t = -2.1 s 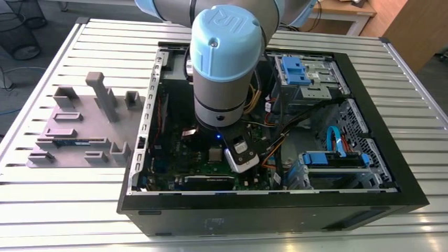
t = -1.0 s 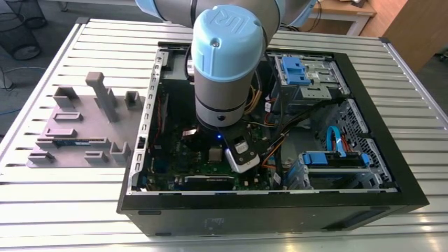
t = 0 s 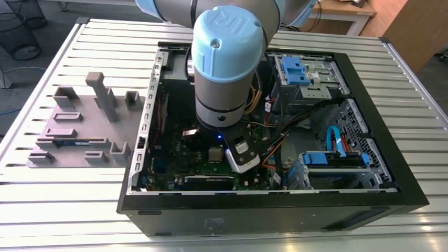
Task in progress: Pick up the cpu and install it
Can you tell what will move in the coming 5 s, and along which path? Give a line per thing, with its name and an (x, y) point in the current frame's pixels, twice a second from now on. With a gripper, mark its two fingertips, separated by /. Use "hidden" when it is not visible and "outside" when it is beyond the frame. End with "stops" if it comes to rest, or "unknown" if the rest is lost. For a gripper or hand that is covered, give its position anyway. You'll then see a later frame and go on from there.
gripper: (227, 162)/(211, 162) (227, 161)/(211, 162) (227, 161)/(211, 161) (227, 161)/(211, 161) (225, 161)/(214, 161) (220, 161)/(218, 161) (220, 161)/(219, 161) (220, 161)/(219, 161) (220, 161)/(220, 161) stops

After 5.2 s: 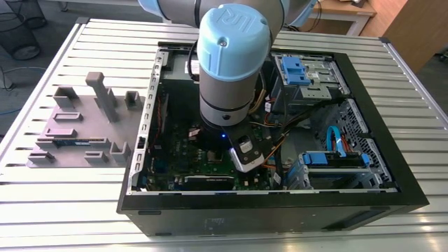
gripper: (222, 161)/(222, 161) (222, 162)/(222, 162) (222, 163)/(222, 163) (222, 162)/(222, 162) (222, 162)/(222, 162) (222, 161)/(222, 161) (222, 158)/(222, 158) (223, 154)/(222, 154) stops

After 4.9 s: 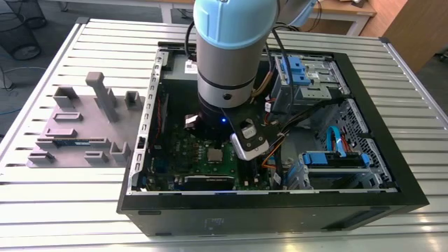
gripper: (222, 151)/(221, 151) (222, 151)/(221, 151) (222, 145)/(222, 145) (222, 144)/(222, 144) (223, 143)/(223, 143) (227, 142)/(227, 142) (233, 142)/(233, 142) stops

